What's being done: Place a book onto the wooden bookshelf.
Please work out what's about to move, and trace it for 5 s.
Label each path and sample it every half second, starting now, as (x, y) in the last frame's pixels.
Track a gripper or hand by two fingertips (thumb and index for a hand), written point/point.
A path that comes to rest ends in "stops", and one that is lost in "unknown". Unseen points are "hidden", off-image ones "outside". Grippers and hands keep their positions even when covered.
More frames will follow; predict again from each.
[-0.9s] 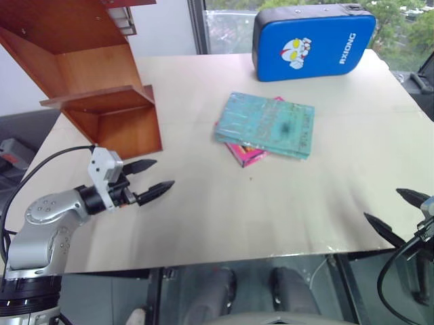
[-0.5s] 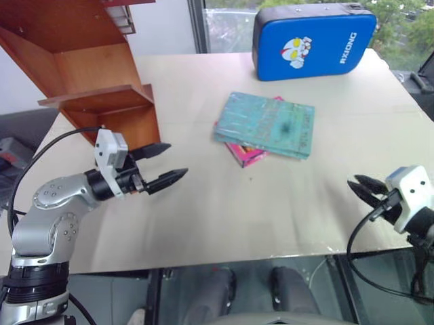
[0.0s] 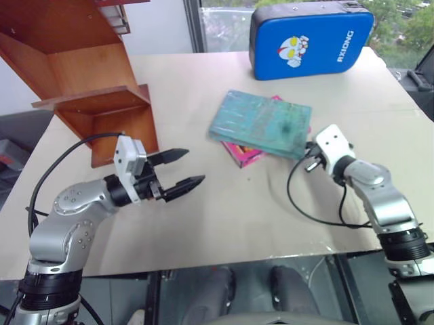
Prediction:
teal book: (261, 124) (246, 122) (243, 122) (237, 123) (227, 125) (237, 123) (237, 125) (237, 125) (237, 120) (238, 116) (245, 134)
pink book: (261, 131) (261, 131) (257, 130) (251, 130) (247, 129) (258, 129) (258, 130) (258, 130) (254, 135) (254, 126) (262, 137)
left gripper: (189, 150)/(205, 177) (184, 154)/(204, 171) (194, 146)/(213, 165) (181, 147)/(198, 174) (167, 157)/(189, 181) (173, 148)/(192, 157) (217, 137)/(211, 137) (227, 130)/(220, 144) (218, 130)/(216, 137) (222, 129)/(219, 134) (234, 145)/(229, 155)
right gripper: (302, 148)/(305, 144) (258, 154)/(262, 152) (279, 107)/(283, 104) (282, 103)/(287, 99) (264, 122)/(268, 118) (297, 142)/(306, 132) (278, 175)/(304, 142) (260, 173)/(287, 136) (260, 170)/(286, 135) (259, 163)/(283, 129) (264, 169)/(288, 135)

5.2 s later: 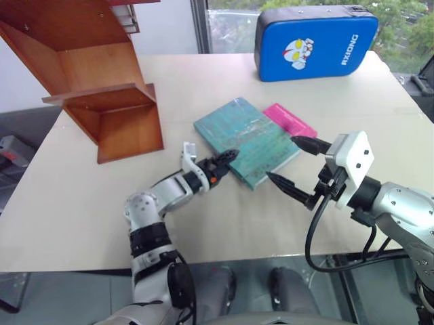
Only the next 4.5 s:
teal book: (248, 141) (248, 143) (248, 146) (248, 142) (245, 140) (235, 130) (250, 52) (159, 36) (81, 59) (69, 85)
pink book: (265, 141) (265, 141) (265, 141) (265, 141) (265, 141) (265, 141) (265, 141) (263, 140) (258, 139) (254, 139)
left gripper: (239, 151)/(233, 163) (240, 156)/(234, 167) (242, 162)/(236, 172) (243, 151)/(238, 166) (236, 158)/(233, 164) (224, 151)/(222, 157) (210, 77)/(211, 85) (119, 39)/(120, 50) (54, 46)/(53, 68) (24, 51)/(41, 83)
right gripper: (266, 172)/(290, 138) (267, 174)/(292, 140) (268, 176)/(293, 141) (268, 175)/(294, 140) (267, 175)/(292, 140) (267, 173)/(293, 140) (278, 149)/(302, 113) (272, 137)/(294, 101) (268, 133)/(288, 94) (271, 131)/(290, 89)
human hand: outside outside (393, 73)/(395, 77) (393, 77)/(395, 81) (391, 76)/(394, 81) (413, 102)/(416, 107) outside outside outside outside

